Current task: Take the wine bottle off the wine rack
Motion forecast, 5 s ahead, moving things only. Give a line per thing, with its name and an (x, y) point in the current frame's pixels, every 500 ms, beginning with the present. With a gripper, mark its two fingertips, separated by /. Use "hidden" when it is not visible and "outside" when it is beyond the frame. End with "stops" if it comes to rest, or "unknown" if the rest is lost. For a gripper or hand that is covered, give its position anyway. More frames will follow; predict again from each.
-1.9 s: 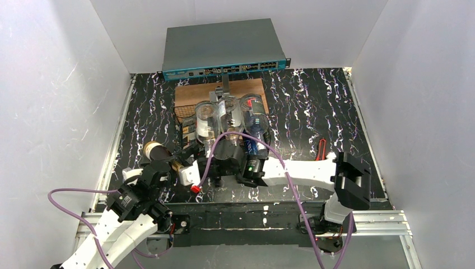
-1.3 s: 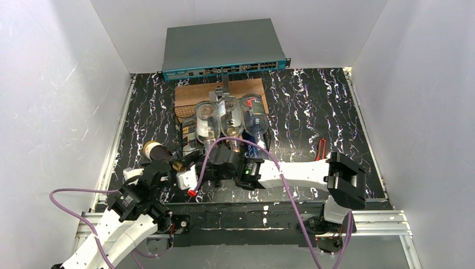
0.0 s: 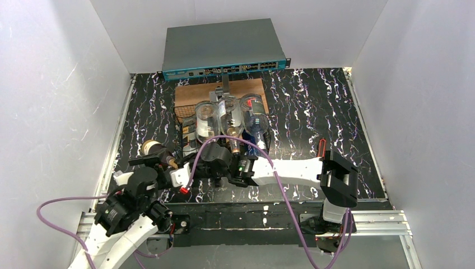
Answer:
brown wine bottle with gold cap: (158, 154) (156, 149) (152, 143) (153, 143) (154, 145) (155, 146) (155, 145) (154, 148) (153, 153) (154, 156) (155, 157)
left gripper: (130, 161)/(165, 154) (118, 163)/(156, 157) (134, 160)/(159, 154) (137, 140)/(162, 150) (137, 117)/(165, 145) (140, 89)/(172, 131) (148, 31)/(194, 71) (129, 85)/(164, 94) (142, 145)/(160, 165) (159, 149)/(176, 171) (166, 145)/(178, 162)
right gripper: (175, 159)/(171, 168) (173, 150)/(169, 159) (167, 139)/(167, 147) (169, 136)/(169, 145) (171, 135)/(172, 144) (173, 135)/(174, 144) (174, 136)/(174, 145) (175, 139)/(176, 148) (176, 141)/(178, 150) (177, 140)/(180, 148) (178, 138)/(183, 146)

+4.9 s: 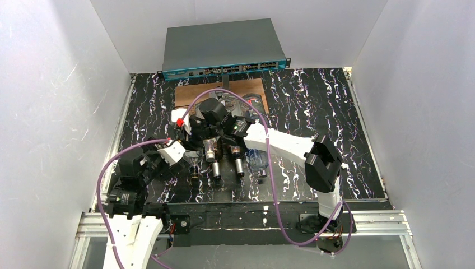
brown wine bottle with gold cap: (155, 157) (155, 157) (155, 157) (155, 157) (155, 157) (155, 152) (152, 138) (151, 121) (149, 113) stops
left gripper: (165, 145)/(178, 165) (168, 144)/(177, 156) (168, 143)/(177, 152) (168, 143)/(177, 152) (168, 143)/(177, 152) (164, 139)/(172, 146) (153, 121)/(163, 125) (144, 99)/(154, 101) (131, 88)/(146, 89) (108, 88)/(149, 85) (95, 104)/(140, 109)
right gripper: (178, 138)/(183, 146) (179, 137)/(185, 147) (178, 134)/(188, 148) (177, 131)/(190, 149) (177, 130)/(192, 149) (179, 127)/(191, 149) (190, 123)/(199, 146) (205, 118)/(211, 140) (212, 115)/(217, 138) (214, 117)/(218, 139) (229, 108)/(230, 130)

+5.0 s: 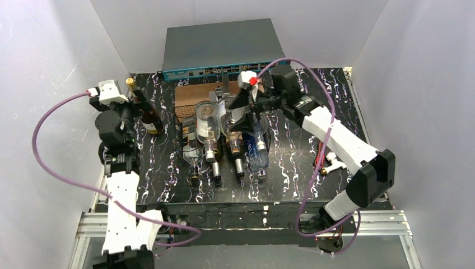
left gripper: (95, 104)/(140, 108) (150, 116)/(178, 136) (187, 122)/(201, 151) (205, 136)/(216, 154) (207, 149)/(220, 151) (206, 151)/(217, 151) (206, 152)/(216, 151) (206, 152)/(215, 152) (202, 153)/(212, 153) (196, 154)/(205, 156) (188, 155)/(198, 158)
right gripper: (229, 108)/(229, 130) (269, 117)/(279, 131) (290, 125)/(302, 137) (296, 133)/(308, 144) (296, 136)/(309, 148) stops

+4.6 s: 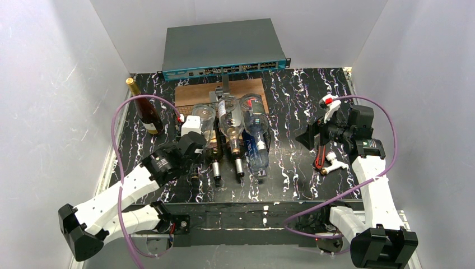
clear glass bottle with silver cap: (202, 129) (200, 130) (201, 131) (204, 129) (222, 127) (246, 125) (270, 123) (282, 129) (290, 138) (291, 143) (293, 144)
left gripper: (194, 155)/(203, 156) (187, 155)/(196, 158) (185, 154)/(195, 159) (185, 151)/(194, 156) (203, 147)/(212, 153) (228, 143)/(237, 149) (252, 140)/(261, 145) (267, 143)/(276, 150) (276, 148)/(286, 155) (280, 152)/(290, 158) (284, 153)/(295, 156)
right gripper: (295, 138)/(310, 149) (295, 138)/(310, 149) (295, 138)/(310, 149) (295, 138)/(310, 149) (300, 134)/(314, 145) (310, 125)/(322, 137) (319, 116)/(329, 128) (325, 112)/(335, 125) (318, 117)/(334, 129) (313, 124)/(322, 139) (302, 136)/(306, 156)

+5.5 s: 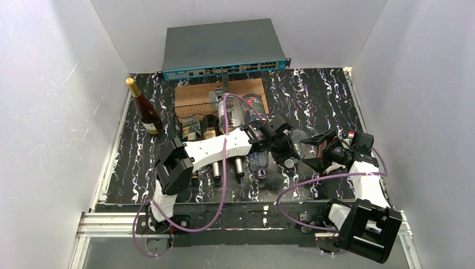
clear glass bottle with silver cap: (295, 146) (296, 146) (295, 146) (295, 144) (296, 138) (298, 129) stops
left gripper: (286, 155)/(297, 157) (287, 156)/(298, 156) (288, 157)/(301, 154) (290, 156)/(304, 151) (292, 151)/(308, 144) (294, 141)/(311, 135) (291, 120)/(306, 137) (269, 116)/(281, 145) (222, 136)/(231, 161) (216, 140)/(225, 165) (211, 144)/(220, 169)
right gripper: (301, 141)/(303, 161) (301, 141)/(303, 160) (302, 140)/(304, 160) (304, 138)/(305, 158) (307, 134)/(305, 154) (309, 129)/(305, 148) (307, 127)/(308, 145) (306, 124)/(313, 138) (307, 118)/(321, 128) (304, 114)/(316, 123) (300, 109)/(310, 117)

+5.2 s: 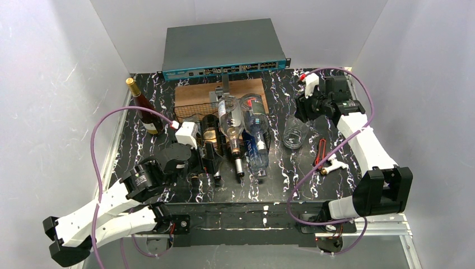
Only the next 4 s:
clear glass bottle with silver cap: (296, 130) (297, 118) (296, 98) (294, 87) stops
left gripper: (209, 146)/(217, 171) (208, 146)/(216, 171) (208, 145)/(216, 171) (208, 143)/(217, 169) (213, 140)/(222, 166) (221, 136)/(230, 162) (232, 136)/(241, 152) (232, 148)/(245, 148) (232, 150)/(244, 150)
right gripper: (298, 107)/(307, 114) (298, 94)/(307, 100) (296, 76)/(305, 79) (294, 65)/(304, 68) (296, 62)/(303, 71) (300, 64)/(302, 82) (299, 98)/(309, 111) (298, 125)/(311, 135) (300, 131)/(313, 142)

